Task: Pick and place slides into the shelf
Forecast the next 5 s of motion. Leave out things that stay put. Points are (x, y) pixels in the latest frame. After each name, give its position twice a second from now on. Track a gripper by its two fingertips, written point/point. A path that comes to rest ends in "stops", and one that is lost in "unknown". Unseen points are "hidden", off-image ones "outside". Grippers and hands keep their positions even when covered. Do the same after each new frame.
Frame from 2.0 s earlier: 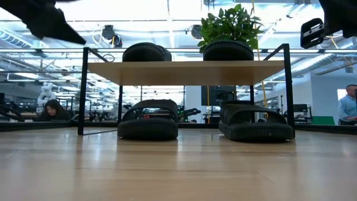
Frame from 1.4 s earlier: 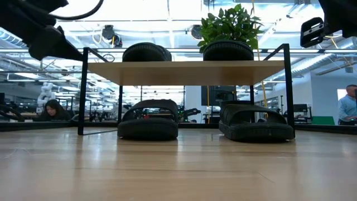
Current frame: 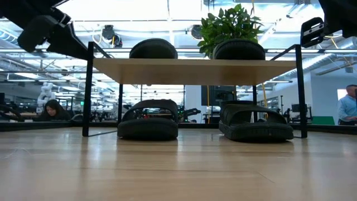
robot's left gripper: (95, 59)/(95, 59) (85, 42)/(85, 42) outside outside (90, 18)/(90, 18) (86, 29)/(86, 29) (85, 38)/(85, 38) (84, 40)/(84, 40) (82, 46)/(82, 46) (82, 46)/(82, 46) (82, 49)/(82, 49)
robot's right gripper: (321, 10)/(321, 10) (314, 12)/(314, 12) outside outside (301, 5)/(301, 5) (298, 20)/(298, 20) (293, 30)/(293, 30) (296, 33)/(296, 33) (297, 36)/(297, 36) stops

